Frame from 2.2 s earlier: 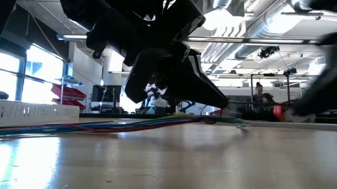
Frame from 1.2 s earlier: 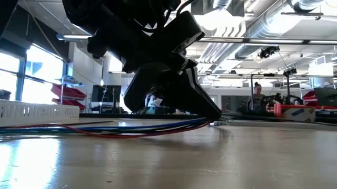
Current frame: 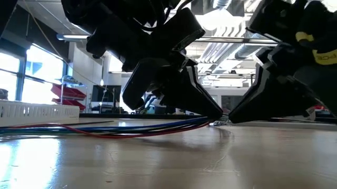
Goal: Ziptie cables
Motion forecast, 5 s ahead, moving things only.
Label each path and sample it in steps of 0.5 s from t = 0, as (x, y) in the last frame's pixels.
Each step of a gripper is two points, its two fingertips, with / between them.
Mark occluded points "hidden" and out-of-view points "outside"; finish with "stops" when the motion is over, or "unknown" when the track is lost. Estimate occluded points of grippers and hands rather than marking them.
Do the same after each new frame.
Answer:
black zip tie: (255, 117) (257, 126) (253, 118) stops
black zip tie: (55, 125) (55, 125) (55, 125) (55, 125) (55, 125) (55, 125) (54, 125) (35, 126) (22, 126) (29, 128) (66, 119)
robot's left gripper: (220, 114)/(220, 114) (218, 116)/(218, 116) (220, 99)/(220, 101) (197, 74)/(196, 76) (111, 106)/(109, 108) outside outside outside (24, 115)/(23, 116) (35, 128)/(30, 130) (32, 129)/(31, 129)
robot's right gripper: (232, 121)/(232, 121) (263, 134)/(263, 134) (281, 117)/(276, 108) (282, 110)/(272, 97) (259, 54)/(243, 49) (252, 53)/(239, 48) (251, 44)/(237, 42) (250, 41)/(236, 40) stops

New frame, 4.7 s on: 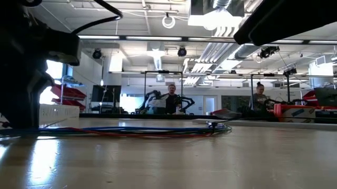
multicolored cable bundle: (115, 132) (115, 132) (115, 132) (115, 132) (115, 132) (115, 132) (115, 132) (115, 132) (113, 125) (112, 116) (117, 119)
black zip tie: (253, 118) (251, 117) (251, 117) (251, 117) (251, 117) (251, 117) (251, 117) (251, 117) (244, 106) (244, 93) (257, 92)
black zip tie: (34, 129) (87, 112) (106, 79) (106, 72) (102, 71) (98, 70) (76, 76) (71, 84) (62, 87) (49, 93) (56, 105)
robot's left gripper: (29, 139)/(26, 140) (48, 104)/(48, 104) (78, 62)/(78, 62) outside outside outside outside outside outside outside outside
robot's right gripper: (250, 42)/(236, 42) (249, 41)/(236, 41) (255, 40)/(240, 39) (266, 32)/(249, 29) (261, 31)/(246, 28) (258, 28)/(245, 26) (226, 88)/(211, 76) (190, 143)/(180, 134) (164, 135)/(163, 134) (160, 99)/(160, 99) (177, 108)/(177, 108)

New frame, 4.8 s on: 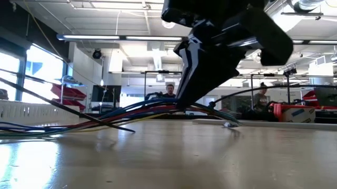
multicolored cable bundle: (117, 117) (117, 122) (118, 127) (118, 131) stops
black zip tie: (258, 89) (256, 98) (254, 107) (255, 115) (262, 116) (262, 116) hidden (262, 116) stops
black zip tie: (48, 101) (68, 111) (87, 122) (110, 133) (141, 144) (141, 144) (141, 144) (142, 143) (134, 143) (120, 141) (111, 128)
robot's left gripper: outside outside (51, 107)/(51, 107) (85, 105)/(87, 103) (78, 41)/(77, 36) (91, 88)/(92, 87) (123, 102)/(125, 101) (154, 106)/(157, 105) (143, 134)/(145, 134) (125, 131)/(126, 132) (108, 87)/(107, 87)
robot's right gripper: (177, 107)/(177, 107) (168, 120)/(167, 120) (189, 123)/(181, 113) (226, 130)/(219, 120) (226, 87)/(220, 81) (170, 107)/(159, 98) (128, 165)/(127, 148) (132, 151)/(132, 151) (132, 150)/(132, 150) (99, 136)/(99, 136) (88, 110)/(88, 110)

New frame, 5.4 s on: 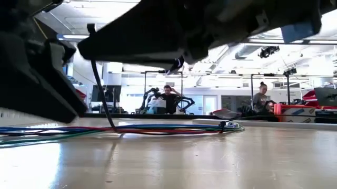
black zip tie: (107, 113) (110, 112) (112, 112) (116, 121) (121, 129) (123, 132) (123, 132) (123, 132) (123, 132) (123, 123) (124, 120)
robot's left gripper: (89, 113)/(81, 118) (106, 106)/(102, 113) (123, 91)/(123, 93) (125, 94)/(125, 94) (139, 112)/(139, 112) (140, 118)/(140, 118) (141, 117)/(141, 117) (141, 117)/(141, 117) (140, 118)/(140, 118) (142, 113)/(142, 113) (138, 86)/(138, 86)
robot's right gripper: (83, 50)/(83, 50) (85, 54)/(85, 54) (84, 45)/(84, 45) (99, 66)/(100, 67) (118, 5)/(122, 16) (116, 71)/(116, 71) (120, 64)/(120, 64) (132, 57)/(132, 57) (117, 72)/(123, 83) (114, 69)/(114, 69) (123, 65)/(123, 65)

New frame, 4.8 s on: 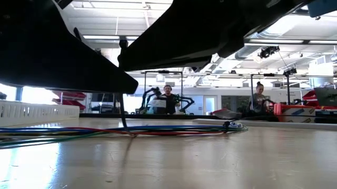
black zip tie: (123, 117) (126, 124) (131, 134) (128, 134) (127, 134) (126, 134) stops
robot's left gripper: (138, 88)/(138, 87) (140, 91)/(140, 91) (146, 111)/(146, 111) (144, 114)/(144, 114) (143, 115)/(143, 115) (143, 116)/(143, 116) (142, 118)/(142, 118) (141, 119)/(141, 119) (141, 120)/(141, 120) stops
robot's right gripper: (121, 64)/(121, 64) (152, 88)/(152, 88) (144, 121)/(152, 124) (139, 127)/(144, 129) (136, 124)/(145, 128) (133, 138)/(140, 141) (138, 127)/(138, 127) (136, 101)/(136, 101) (132, 120)/(139, 125) (131, 123)/(136, 129) (130, 108)/(133, 117)

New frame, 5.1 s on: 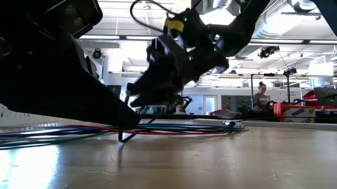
black zip tie: (125, 137) (123, 137) (121, 136) (123, 136) (123, 136) (124, 136) (117, 136) (116, 136) (112, 138) stops
robot's left gripper: (140, 122)/(140, 122) (140, 122)/(140, 122) (139, 124)/(139, 124) (141, 124)/(141, 124) (141, 124)/(141, 124) (138, 124)/(138, 124) (135, 122)/(135, 122) (134, 123)/(134, 123) (129, 131)/(129, 131) stops
robot's right gripper: (127, 95)/(130, 105) (129, 83)/(135, 92) (135, 114)/(142, 120) (122, 128)/(133, 131) (132, 140)/(133, 140) (133, 111)/(133, 111) (137, 101)/(138, 101) (130, 127)/(134, 129) (133, 128)/(137, 131) (129, 108)/(131, 112) (130, 112)/(134, 112)

